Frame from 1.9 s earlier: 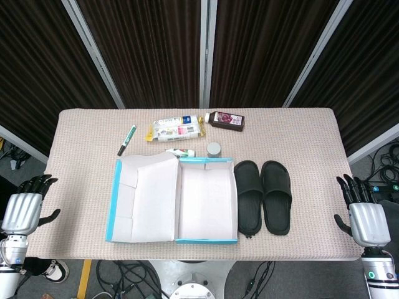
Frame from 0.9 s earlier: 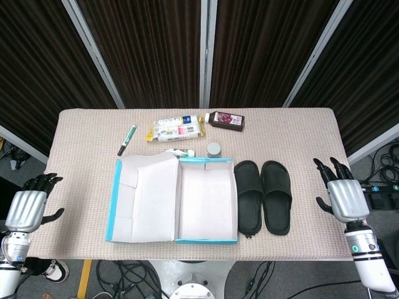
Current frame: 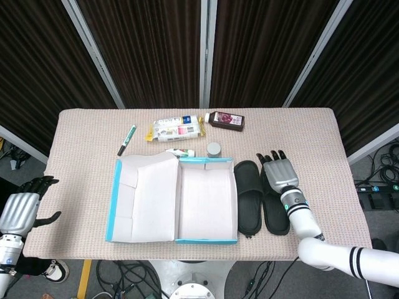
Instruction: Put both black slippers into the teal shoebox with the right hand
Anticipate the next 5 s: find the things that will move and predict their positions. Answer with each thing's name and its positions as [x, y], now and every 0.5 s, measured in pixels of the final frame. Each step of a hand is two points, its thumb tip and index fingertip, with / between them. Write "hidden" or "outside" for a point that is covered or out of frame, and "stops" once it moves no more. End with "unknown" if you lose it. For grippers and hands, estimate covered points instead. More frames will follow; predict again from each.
black slipper: [249, 198] [249, 198] [249, 198] [249, 198] [249, 199] [249, 199] [248, 196] [249, 190] [237, 185] [216, 190] [198, 196]
left robot hand: [60, 212]/[59, 181] [59, 214]/[58, 182] [56, 213]/[54, 181] [51, 214]/[48, 182] [50, 214]/[47, 182] [51, 215]/[49, 183] [53, 217]/[51, 186] stops
right robot hand: [263, 181]/[257, 154] [257, 181]/[251, 155] [251, 184]/[243, 158] [248, 186]/[239, 158] [247, 188]/[236, 161] [247, 188]/[238, 158] [249, 186]/[240, 154] [252, 183]/[241, 146] [244, 180]/[230, 137] [226, 185]/[208, 141] [210, 191]/[195, 146]

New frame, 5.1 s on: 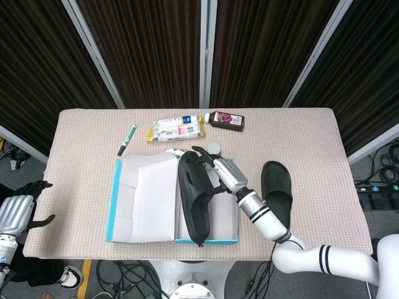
right robot hand: [208, 192]/[193, 147] [207, 191]/[197, 145] [204, 194]/[195, 149] [201, 191]/[192, 148] [203, 195]/[193, 153] [205, 196]/[196, 155] [206, 195]/[192, 154] [204, 200]/[189, 160] [203, 202]/[188, 162] [206, 194]/[191, 163] [201, 196]/[182, 153]

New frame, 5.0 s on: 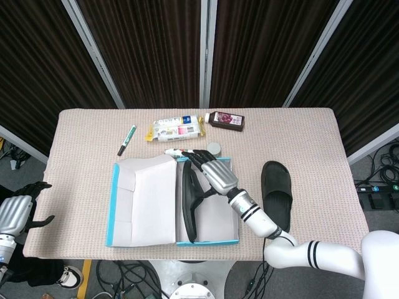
right robot hand: [201, 196]/[182, 153] [197, 194]/[178, 150] [198, 198]/[179, 156] [199, 199]/[181, 159] [209, 191]/[194, 149] [242, 181]/[232, 139] [274, 183]/[268, 146] [277, 186]/[275, 160] [275, 188]/[267, 163] [273, 189]/[262, 164] [272, 190]/[261, 164]

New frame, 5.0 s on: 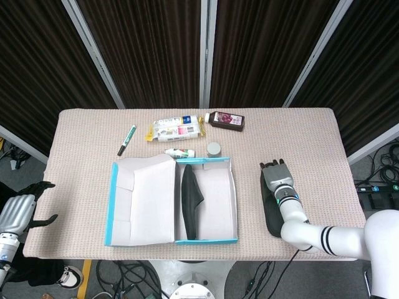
black slipper: [276, 200] [276, 201] [276, 195] [261, 185] [238, 182] [222, 191] [220, 198] [220, 200] [219, 204] [219, 206] [219, 207]
right robot hand: [272, 190]/[261, 164] [272, 190]/[259, 159] [276, 188]/[264, 153] [268, 182]/[249, 140] [250, 180]/[229, 134] [235, 187]/[215, 143] [231, 193]/[210, 151] [231, 195]/[212, 155] [231, 198]/[211, 161] [231, 200]/[209, 164] [231, 201]/[207, 164]

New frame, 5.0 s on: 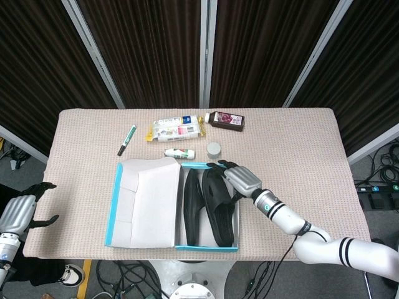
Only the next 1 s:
right robot hand: [231, 201]/[207, 164] [225, 199]/[203, 155] [279, 174]/[266, 138]

